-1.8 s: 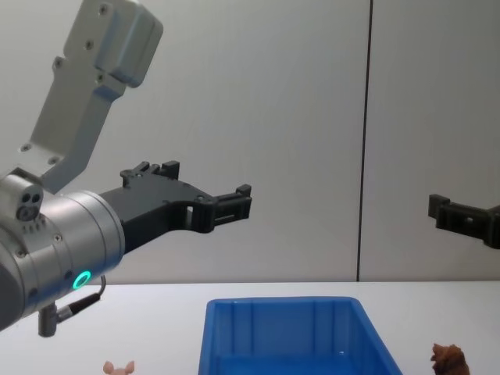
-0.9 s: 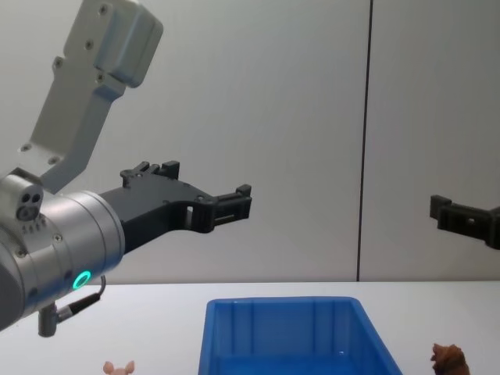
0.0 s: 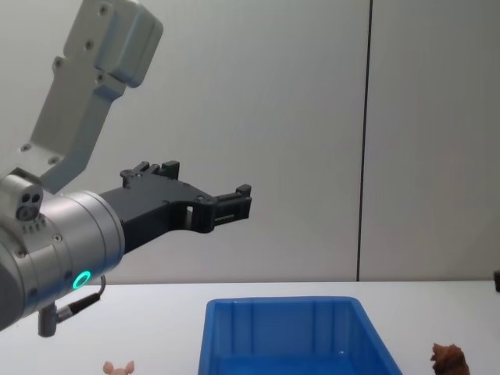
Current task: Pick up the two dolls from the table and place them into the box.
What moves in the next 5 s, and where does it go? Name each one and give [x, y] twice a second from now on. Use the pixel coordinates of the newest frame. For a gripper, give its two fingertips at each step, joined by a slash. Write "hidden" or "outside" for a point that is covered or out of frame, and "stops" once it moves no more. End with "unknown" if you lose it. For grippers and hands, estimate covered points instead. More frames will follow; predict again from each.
blue toy duck: hidden hidden hidden hidden hidden [498, 341] [479, 298] [420, 254] [355, 264] [334, 342] [330, 360]
right gripper: [496, 282]/[498, 268] [498, 334]/[498, 316] outside outside outside outside [460, 280]/[486, 272] [415, 264]/[441, 257] [351, 276]/[376, 266] [312, 298]/[347, 280] [332, 305]/[374, 285]

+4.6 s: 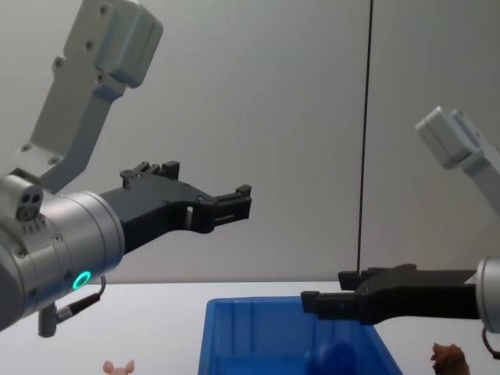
brown toy lion: [451, 363] [451, 363] [451, 363] [451, 363] [451, 363] [451, 363] [451, 363] [448, 348] [445, 323] [416, 282] [362, 251]
right gripper: [305, 302]/[342, 281] [339, 305]/[382, 285] [374, 309]/[422, 290] [409, 312]/[462, 294] outside outside outside outside outside [405, 292]/[430, 281] [352, 259]/[377, 249]

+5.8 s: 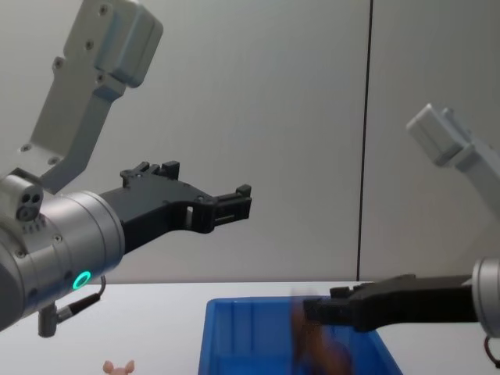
brown toy lion: [319, 345] [291, 354] stops
left gripper: [245, 196]/[173, 170] [245, 196]/[173, 170] [245, 196]/[173, 170] [237, 205]/[165, 179] [224, 221]/[152, 193] [208, 242]/[134, 215] [181, 287]/[104, 268] [162, 333]/[84, 319] [157, 369]/[79, 360] [152, 373]/[84, 371] [142, 373]/[92, 373]
right gripper: [306, 309]/[334, 297] [300, 308]/[345, 289] [345, 279]/[397, 263] [390, 263]/[444, 250] [418, 259]/[473, 247] [441, 255]/[497, 245] stops

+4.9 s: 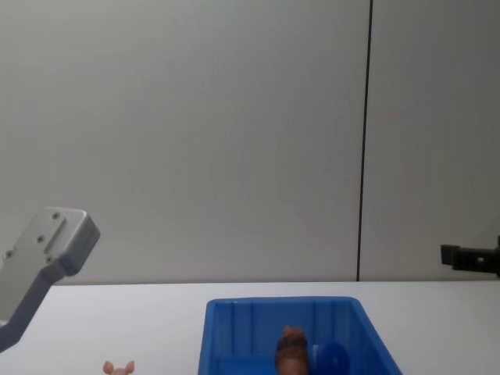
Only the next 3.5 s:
brown toy lion: [291, 354] [291, 354] [291, 354] [291, 354] [295, 355] [311, 361] [328, 367] [341, 372]
pink toy pig: [119, 370] [120, 370] [121, 358] [136, 312] [172, 262] hidden hidden hidden
left gripper: [148, 373]/[90, 373] [128, 373]/[97, 373] [130, 369]/[100, 367] [152, 333]/[123, 324] [194, 284]/[163, 273] [232, 292]/[191, 275] [270, 301]/[218, 276] [301, 308]/[240, 277]

